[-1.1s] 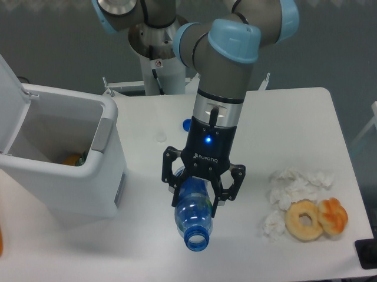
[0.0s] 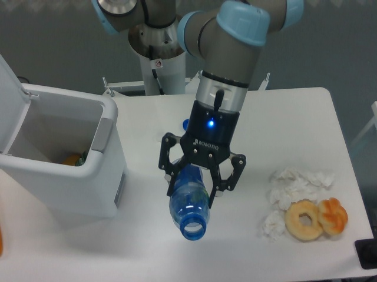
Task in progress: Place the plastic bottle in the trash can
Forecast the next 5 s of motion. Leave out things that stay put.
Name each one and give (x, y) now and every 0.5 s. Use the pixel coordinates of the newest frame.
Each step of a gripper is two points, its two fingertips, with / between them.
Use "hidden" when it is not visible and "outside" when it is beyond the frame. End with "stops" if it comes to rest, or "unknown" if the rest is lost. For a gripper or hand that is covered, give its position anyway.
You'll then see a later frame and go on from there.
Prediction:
blue plastic bottle: (188, 198) (156, 169) (124, 140) (89, 114) (53, 107) (44, 121) (37, 135) (34, 136) (35, 133) (48, 138) (64, 170)
gripper: (207, 206)/(172, 194) (195, 178)/(158, 166) (173, 139)/(132, 128) (101, 121)/(62, 105) (66, 111)/(32, 93) (64, 130)/(31, 111) (52, 148)/(21, 128) (49, 148)/(20, 127) (48, 140)/(19, 119) (50, 138)/(19, 115) (52, 139)/(18, 114)

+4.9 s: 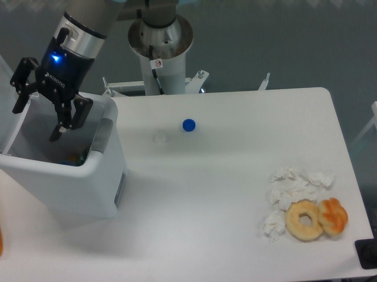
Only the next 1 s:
gripper: (52, 139)/(18, 114) (77, 146)/(37, 121) (164, 166)/(119, 152)

